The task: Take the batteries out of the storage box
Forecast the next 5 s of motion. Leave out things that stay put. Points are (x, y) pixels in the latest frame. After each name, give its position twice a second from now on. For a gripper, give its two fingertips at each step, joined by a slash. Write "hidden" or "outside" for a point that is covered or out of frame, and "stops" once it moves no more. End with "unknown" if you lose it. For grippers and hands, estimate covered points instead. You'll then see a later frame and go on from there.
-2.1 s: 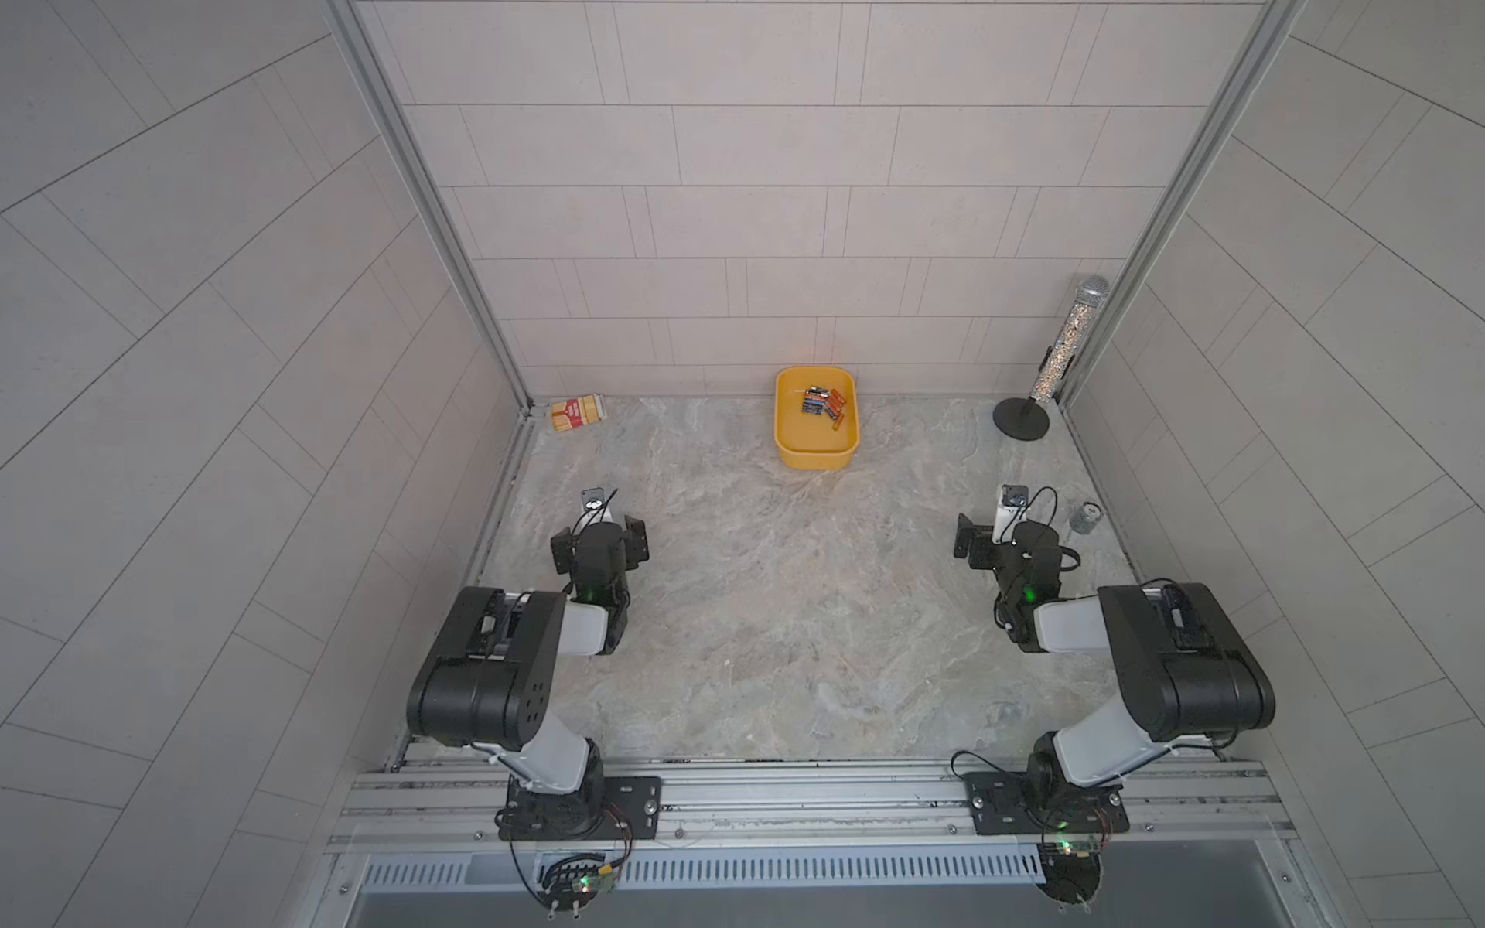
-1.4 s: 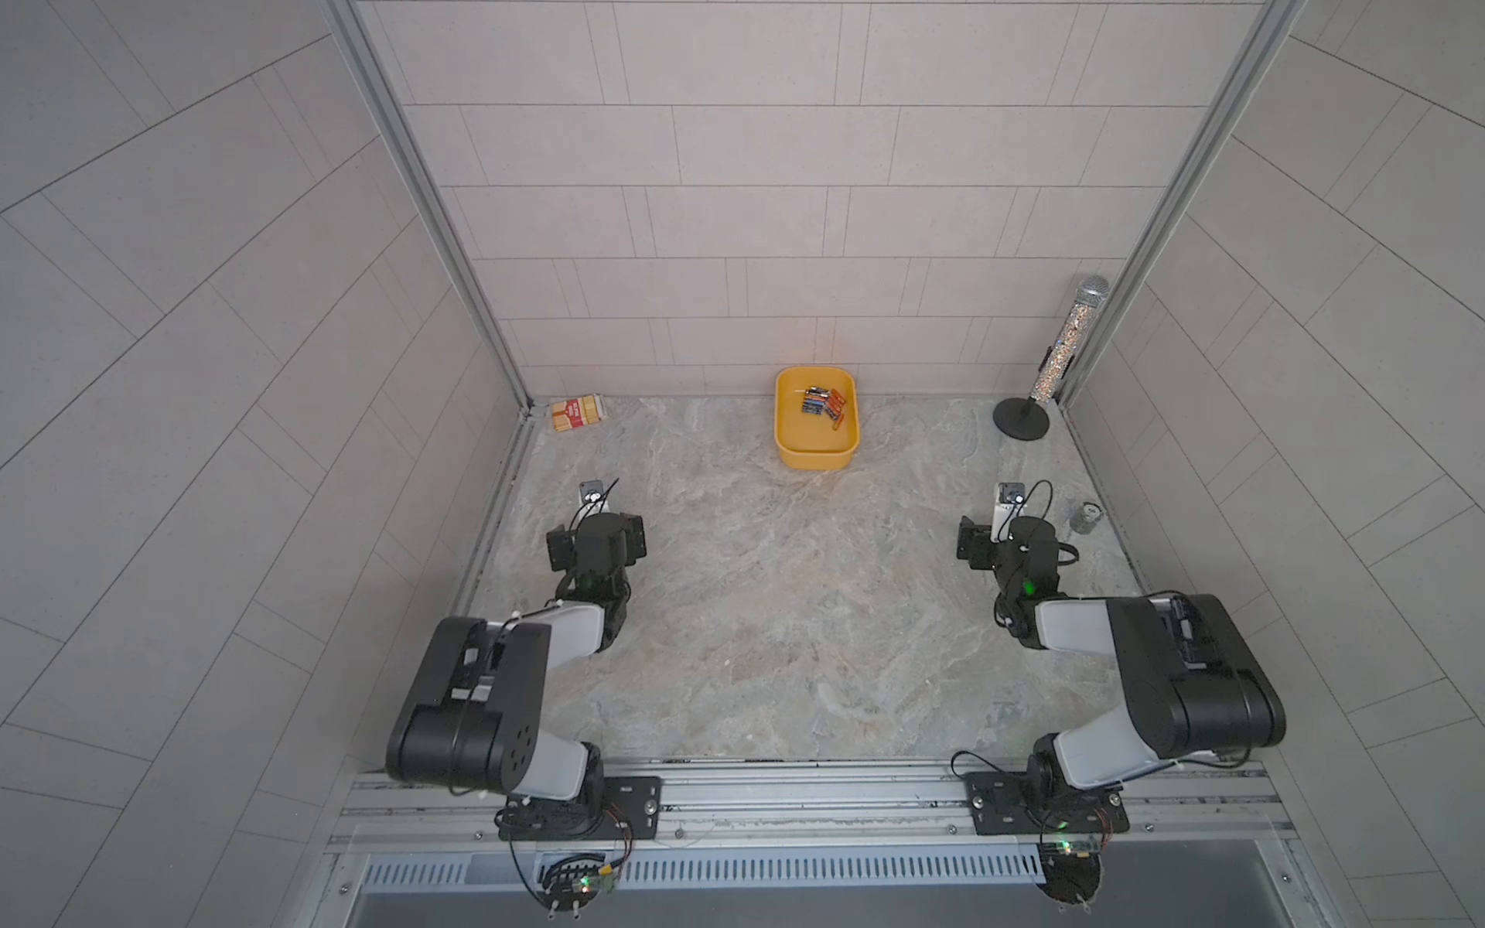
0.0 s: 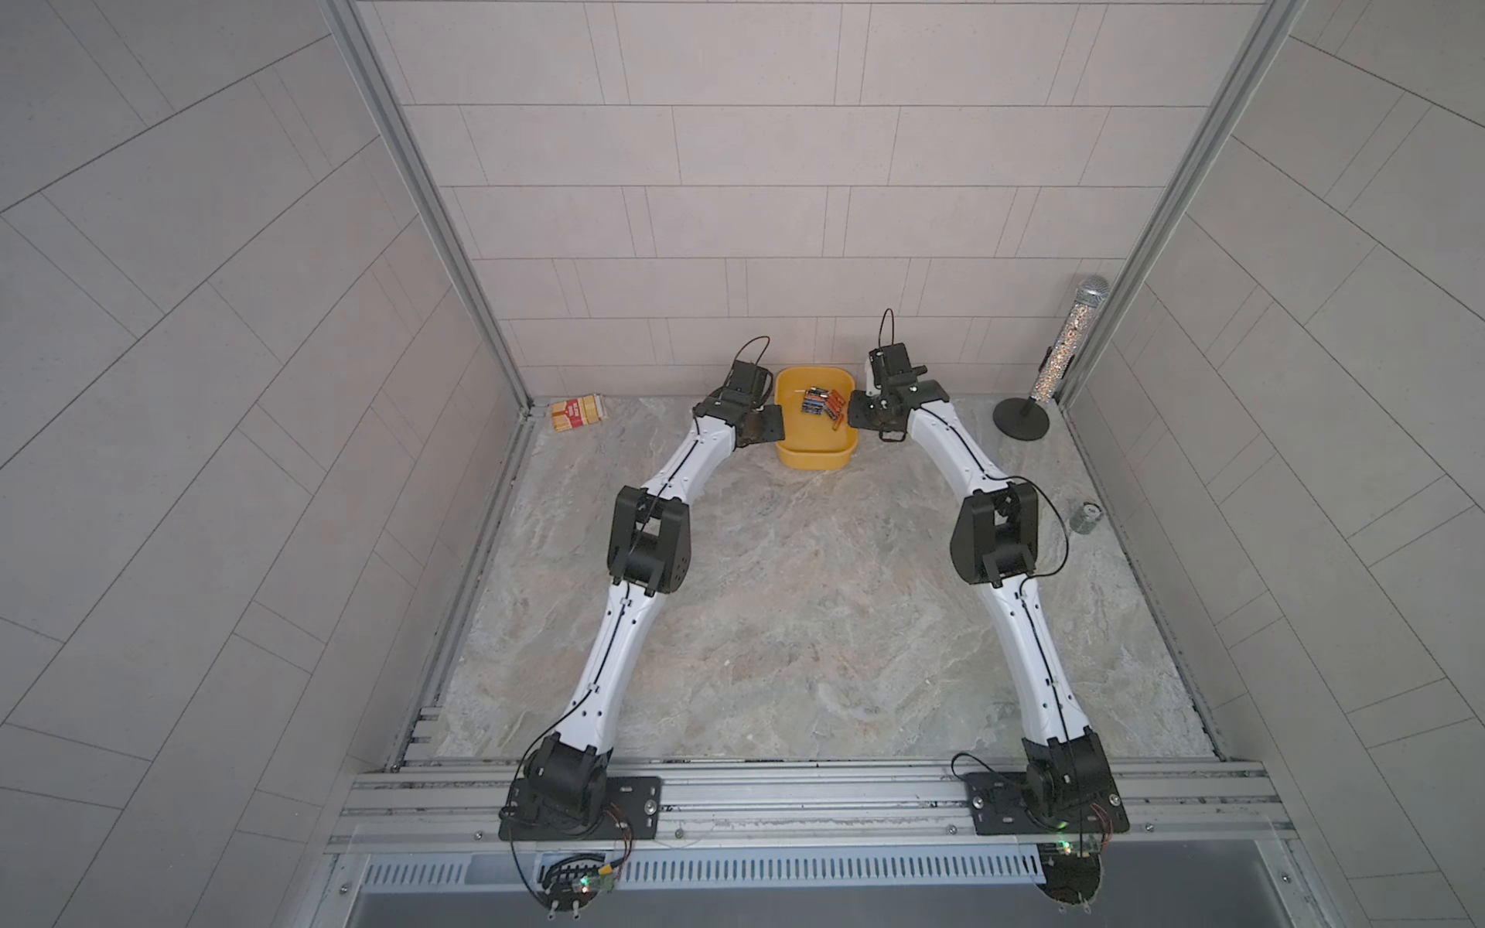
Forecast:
yellow storage box: (817, 418) (812, 422) (814, 466) (817, 551) (820, 579) stops
dark grey battery: (814, 408) (810, 413) (810, 455) (813, 534) (817, 558) (817, 558) (816, 559) (813, 561) (810, 561) hidden hidden
black battery: (819, 406) (814, 411) (817, 455) (820, 532) (823, 556) (821, 555) (821, 557) (819, 558) (817, 559) hidden hidden
blue battery: (810, 406) (805, 411) (805, 452) (803, 515) hidden hidden hidden hidden (801, 559) hidden hidden
dark blue battery: (824, 406) (819, 411) (821, 452) (824, 529) (827, 554) (826, 553) (826, 555) (823, 556) (821, 557) hidden hidden
left gripper: (780, 418)/(782, 434) (777, 427)/(780, 434) (773, 471)/(777, 473) (771, 563)/(775, 566) (775, 602)/(781, 604) (773, 604)/(785, 608) (761, 601)/(784, 608) (723, 580)/(745, 586) (688, 575)/(709, 580) (664, 619)/(685, 623) (666, 615)/(687, 619)
right gripper: (851, 425)/(854, 408) (847, 422)/(849, 415) (854, 464)/(858, 459) (861, 556)/(865, 551) (868, 596)/(872, 592) (867, 598)/(876, 592) (861, 596)/(879, 589) (838, 570)/(855, 562) (814, 553)/(831, 544) (796, 567)/(813, 557) (798, 568)/(814, 559)

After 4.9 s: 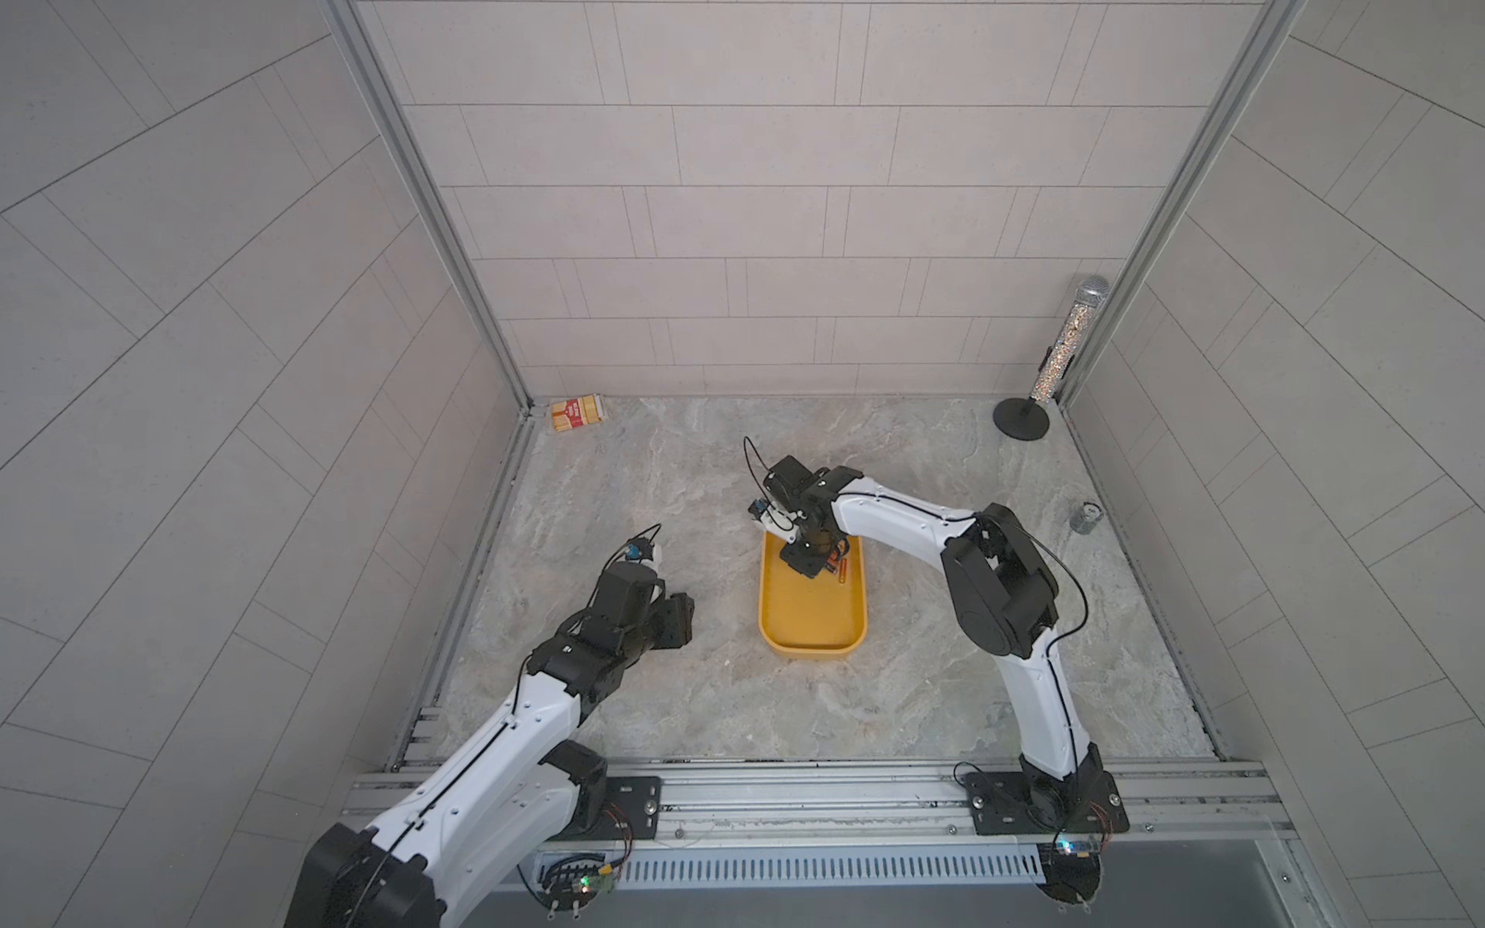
right gripper: (798, 568)/(814, 559) (798, 565)/(811, 557) (797, 560)/(809, 553) (794, 553)/(808, 546) (794, 555)/(807, 548) (794, 559)/(807, 552) (794, 563)/(807, 556) (856, 515)/(872, 508) (845, 568)/(861, 561) (803, 585)/(819, 575) (805, 582)/(819, 574)

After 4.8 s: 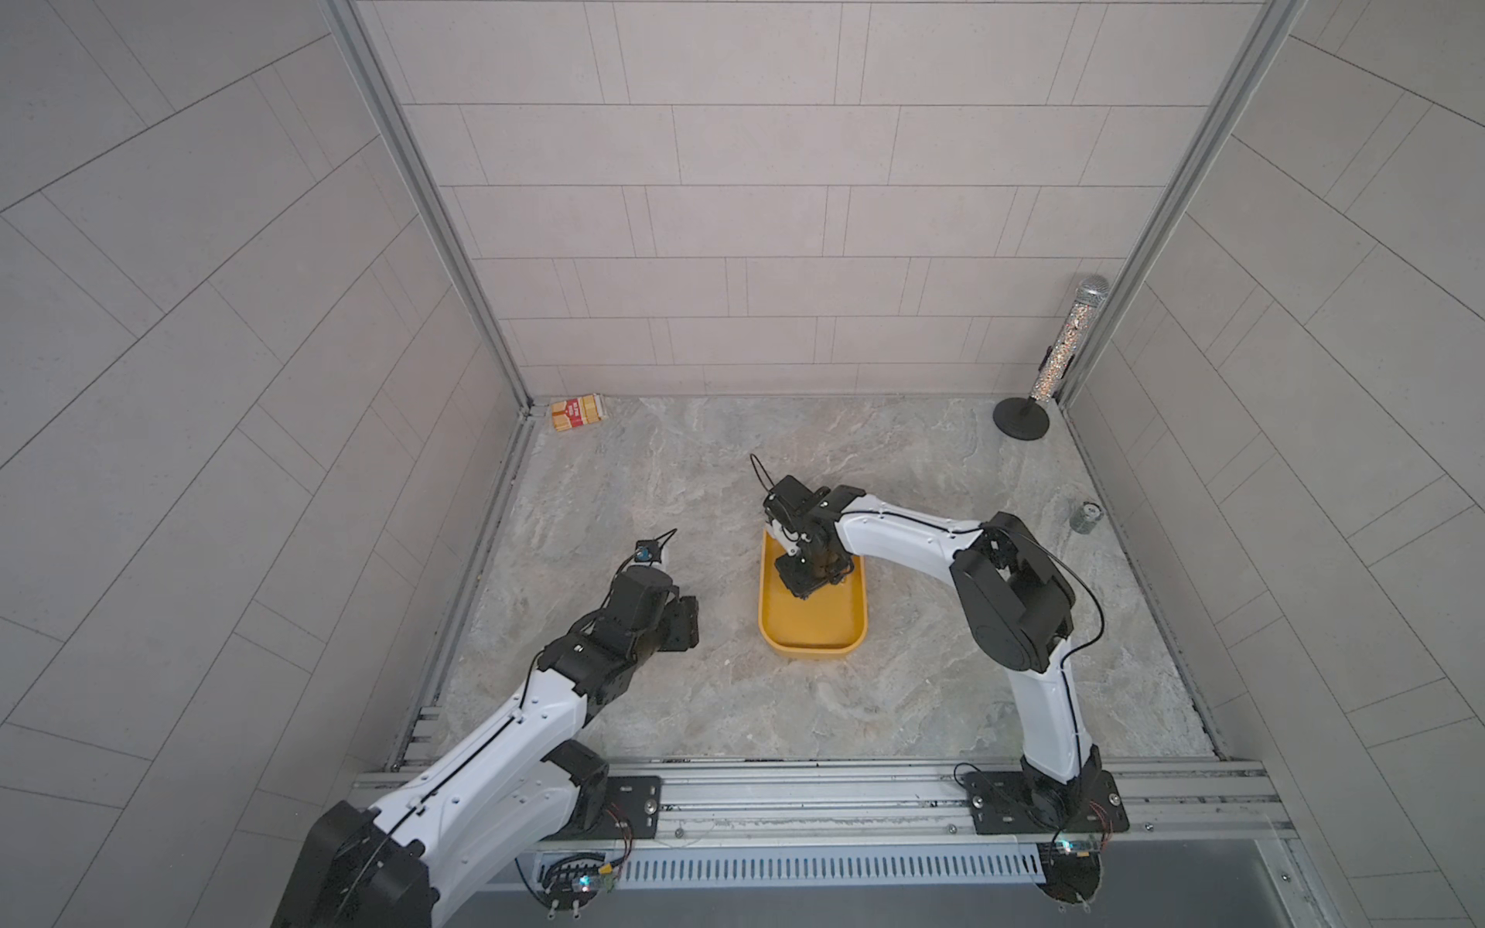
left gripper: (671, 617)/(691, 622) (671, 617)/(691, 622) (671, 617)/(691, 622) (671, 617)/(691, 622) (682, 619)/(703, 625) (683, 618)/(704, 625) (733, 586)/(753, 591) (807, 548)/(825, 550) (814, 554)/(832, 556) (810, 563)/(828, 565) (807, 573)/(824, 575)
right gripper: (803, 582)/(819, 573) (807, 582)/(819, 575) (807, 582)/(817, 577) (817, 569)/(826, 565) (891, 551)/(901, 548) (902, 549)/(911, 547) (913, 543)/(926, 541) (937, 547)/(955, 544) (942, 574)/(960, 572) stops

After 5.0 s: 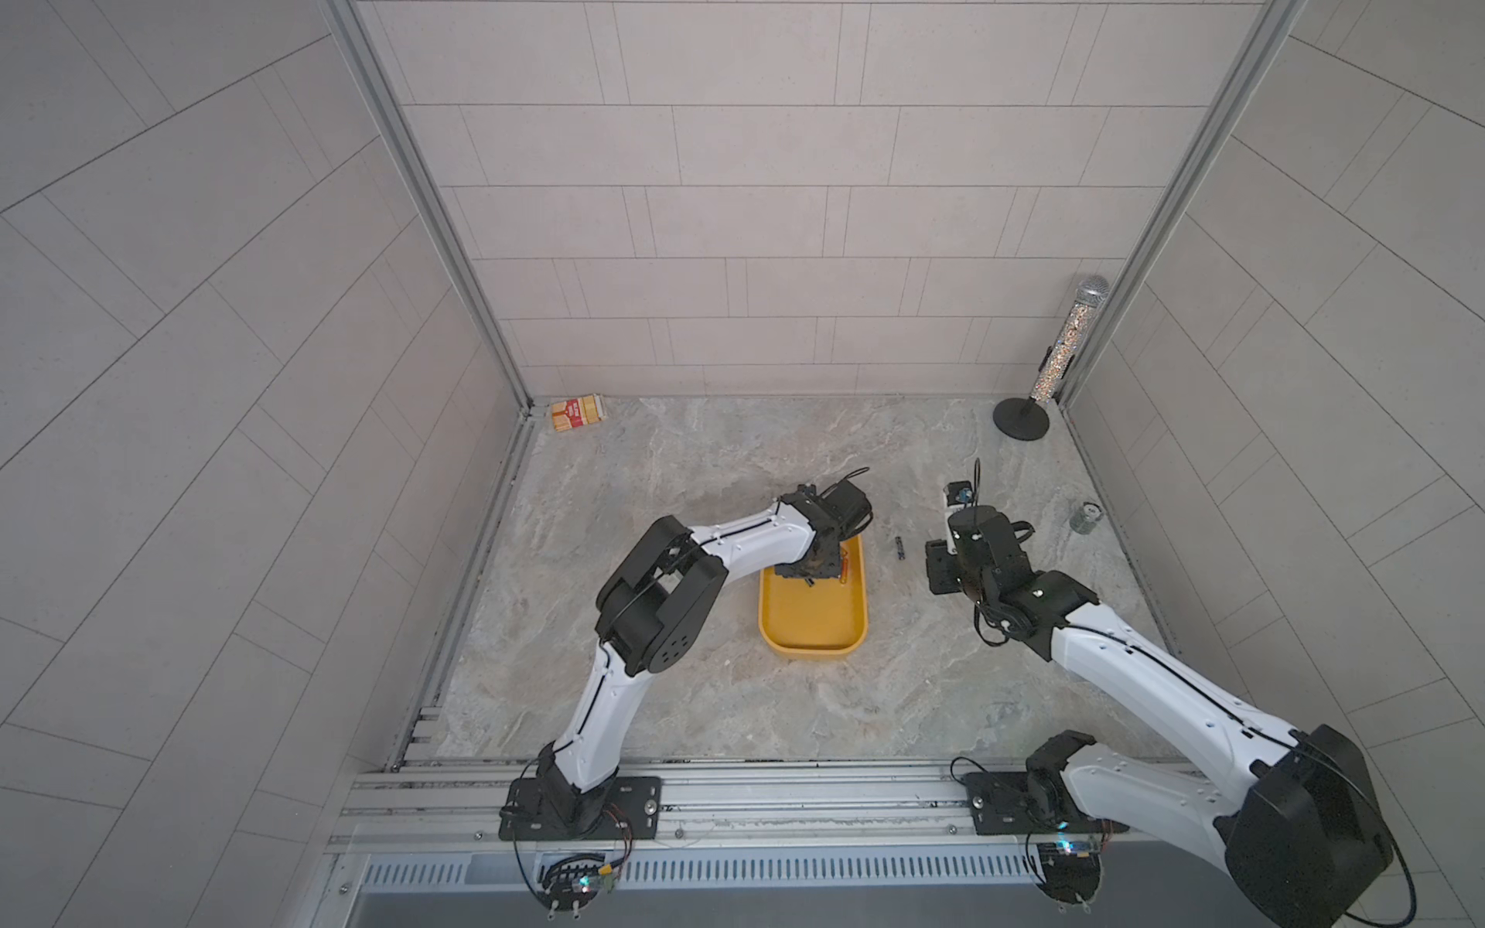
black battery: (810, 580) (808, 584) (807, 587) (807, 587) hidden hidden hidden hidden (710, 564) stops
left gripper: (807, 573)/(824, 575) (807, 567)/(824, 571) (807, 569)/(824, 574) (803, 581)/(820, 588) (804, 586)/(815, 592) (809, 576)/(818, 580) (721, 551)/(730, 552) (702, 556)/(712, 556) (704, 565)/(717, 565) (730, 549)/(749, 551) (787, 530)/(805, 534)
right gripper: (940, 575)/(958, 573) (940, 575)/(958, 573) (940, 575)/(958, 573) (940, 575)/(958, 573) (941, 575)/(960, 573) (942, 575)/(961, 573) (896, 585)/(912, 579) (872, 590)/(888, 583) (867, 588)/(883, 581) (886, 580)/(903, 574) (913, 580)/(929, 575)

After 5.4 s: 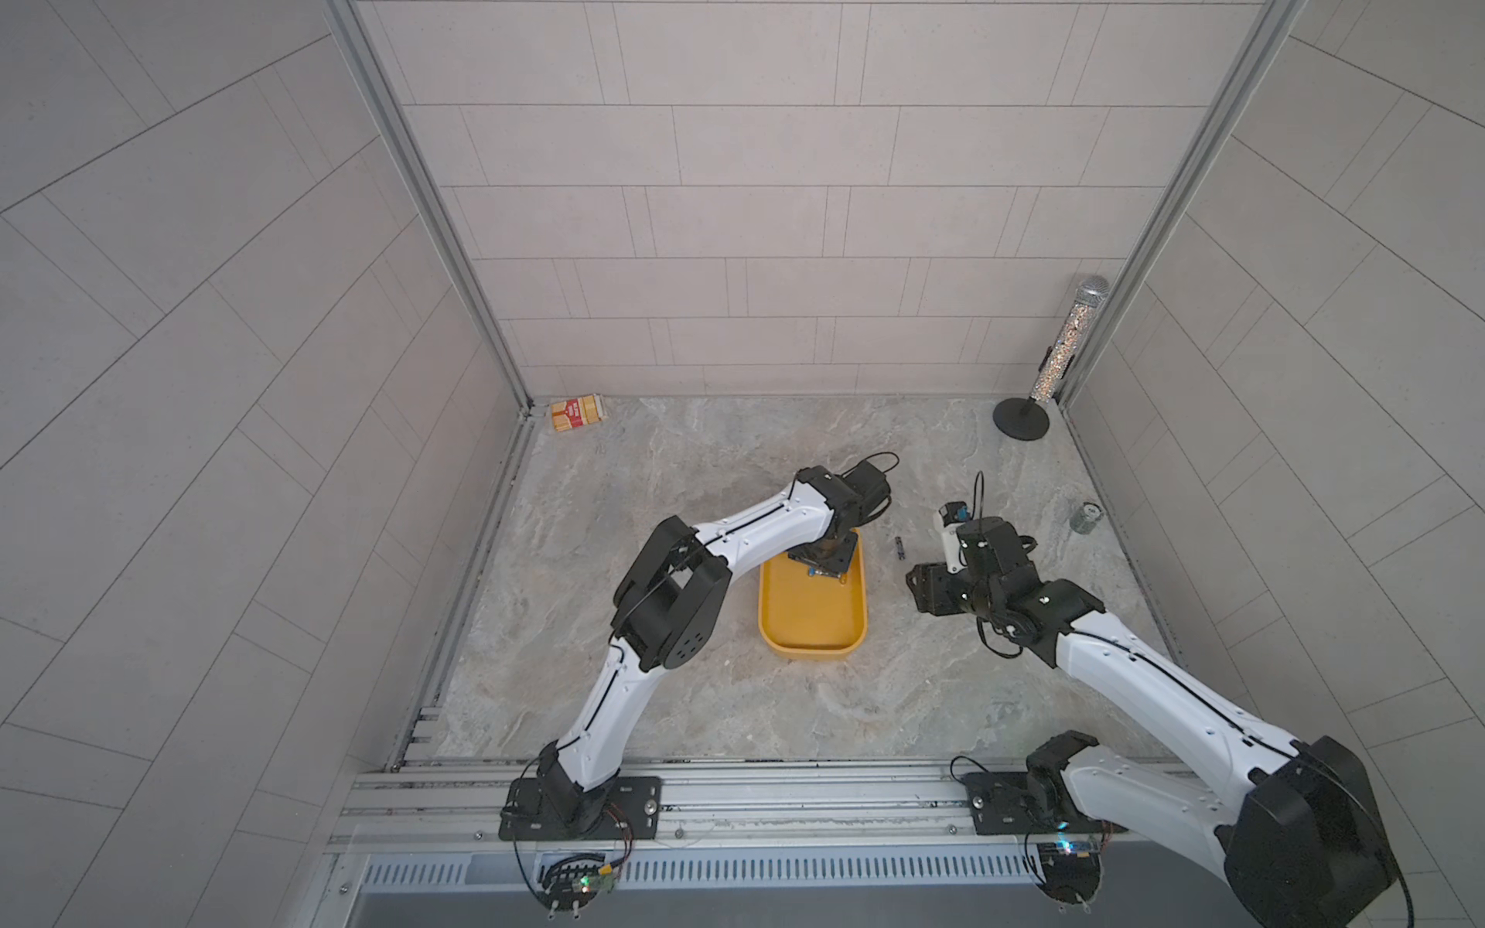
blue battery: (812, 564) hidden hidden hidden hidden (671, 566) (671, 564) (671, 564) (671, 564) hidden hidden
left gripper: (807, 564)/(824, 568) (807, 564)/(821, 568) (810, 564)/(819, 566) (761, 553)/(770, 554) (656, 556)/(665, 556) (666, 566)/(676, 566) (666, 564)/(681, 564) (664, 550)/(680, 551) (659, 547)/(676, 549) (657, 573)/(674, 575) (657, 571)/(673, 573)
right gripper: (914, 592)/(931, 587) (919, 594)/(935, 589) (921, 594)/(937, 589) (893, 599)/(909, 593) (836, 609)/(850, 600) (826, 602)/(840, 593) (824, 596)/(838, 586) (821, 582)/(835, 573) stops

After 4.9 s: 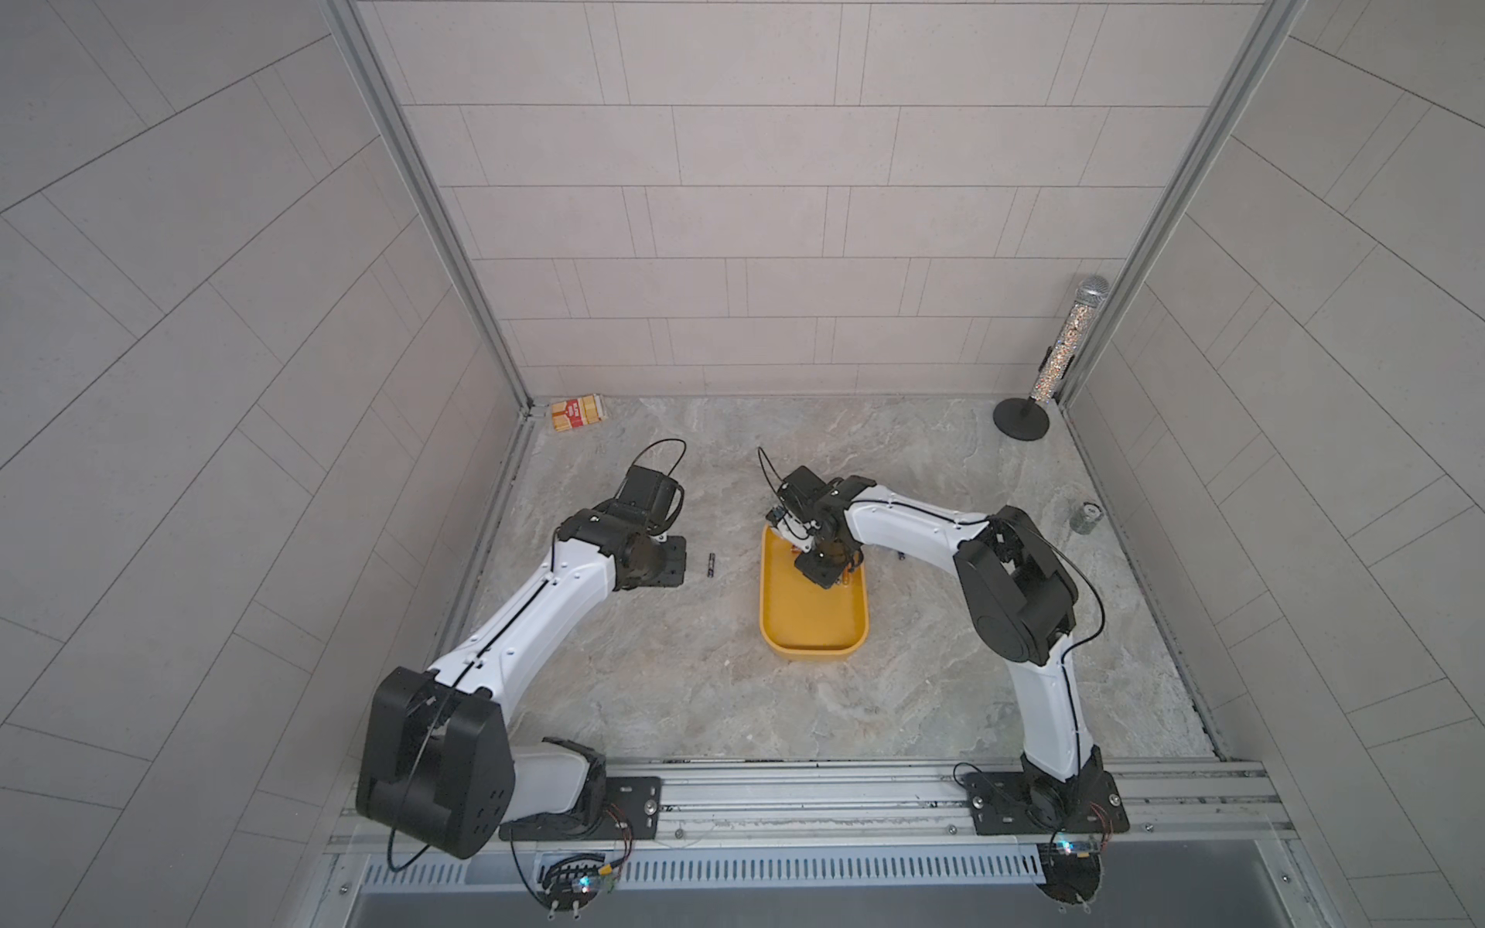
left gripper: (659, 573)/(675, 575) (647, 561)/(664, 564) (731, 564)/(747, 569) (791, 574)/(807, 581) (789, 575)/(806, 582) (787, 575)/(803, 582) (761, 570)/(777, 575) (698, 559)/(715, 561) stops
right gripper: (819, 575)/(828, 571) (814, 557)/(824, 552) (896, 533)/(906, 529) (939, 538)/(949, 535) (927, 542)/(936, 539) (922, 543)/(935, 541) (891, 544)/(907, 541) (807, 548)/(821, 541) (812, 559)/(826, 552) stops

